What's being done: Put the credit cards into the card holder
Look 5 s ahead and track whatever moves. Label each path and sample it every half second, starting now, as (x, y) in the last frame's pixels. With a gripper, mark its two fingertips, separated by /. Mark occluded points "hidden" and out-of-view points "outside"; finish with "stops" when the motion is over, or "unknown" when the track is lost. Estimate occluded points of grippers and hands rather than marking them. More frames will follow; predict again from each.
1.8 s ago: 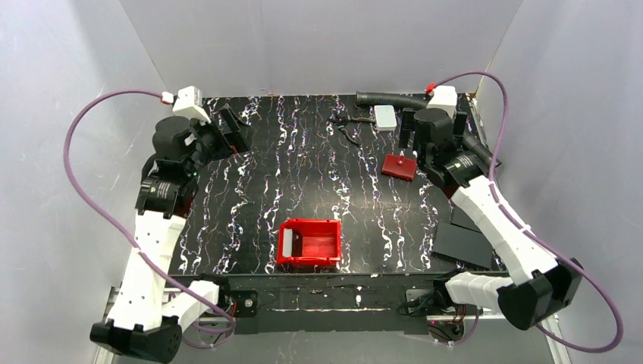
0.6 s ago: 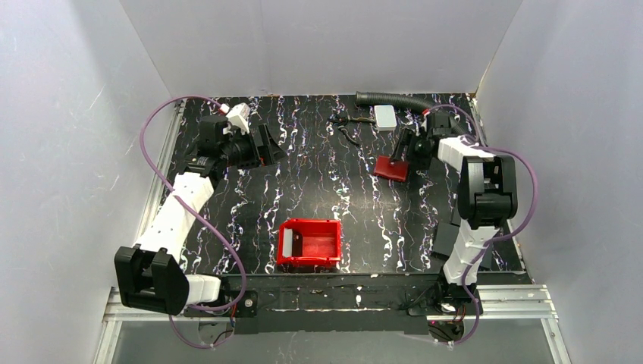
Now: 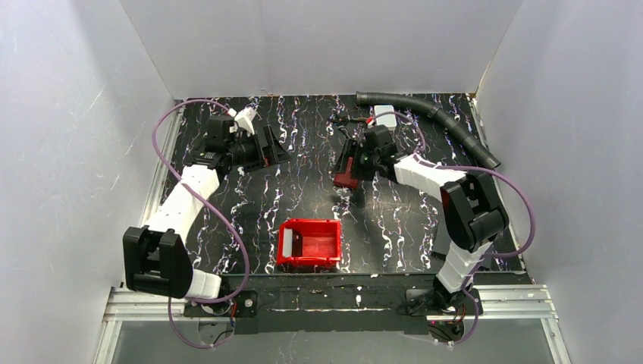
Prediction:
red leather card holder: (348, 174) (348, 172) (336, 175) (330, 176) (325, 177) (320, 178) (318, 178) (318, 178) (319, 178) (319, 177) (313, 178)
robot's left gripper: (271, 162)/(291, 158) (289, 175)/(306, 169) (306, 180)/(317, 170) (308, 187)/(316, 179) (306, 190)/(314, 183) (307, 189)/(314, 183) (307, 186)/(314, 181) (308, 186)/(313, 182) (307, 186)/(311, 183) (306, 186)/(312, 182) (310, 179)/(312, 178)
robot's right gripper: (334, 170)/(352, 175) (353, 167)/(366, 170) (345, 168)/(348, 169) (333, 166)/(333, 166) (330, 169)/(340, 173) (331, 177)/(337, 178) (330, 178)/(337, 179) (323, 166)/(337, 167) (317, 175)/(329, 174) (325, 173)/(325, 173) (319, 173)/(319, 173)

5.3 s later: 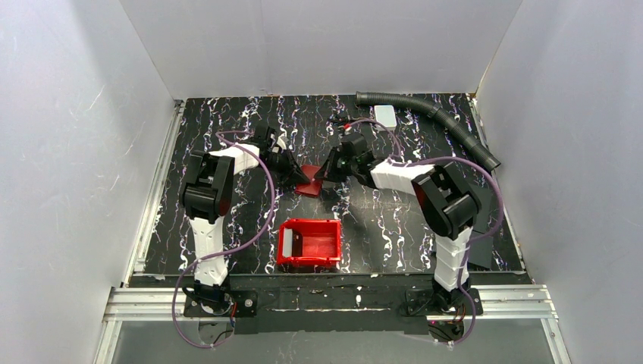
robot's left gripper: (309, 182)/(309, 182) (309, 182)/(309, 182) (310, 181)/(310, 181) (310, 181)/(310, 181) (310, 181)/(310, 181) (310, 181)/(310, 181) (310, 182)/(310, 182) (295, 175)/(299, 173) (298, 181)/(299, 180) stops
robot's right gripper: (316, 174)/(316, 174) (334, 172)/(337, 172) (333, 173)/(345, 172) (306, 168)/(313, 169) (319, 177)/(326, 178) (309, 175)/(318, 178) (306, 174)/(310, 176) (303, 174)/(308, 177) (303, 175)/(309, 179) (305, 182)/(310, 184) (301, 177)/(302, 178)

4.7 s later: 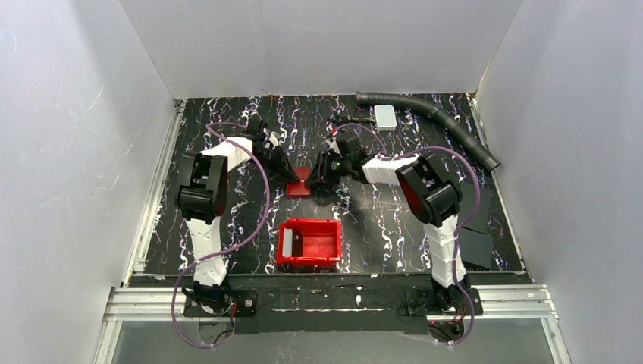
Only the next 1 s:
robot's left gripper: (298, 181)/(299, 180) (298, 180)/(299, 179) (280, 167)/(292, 162)

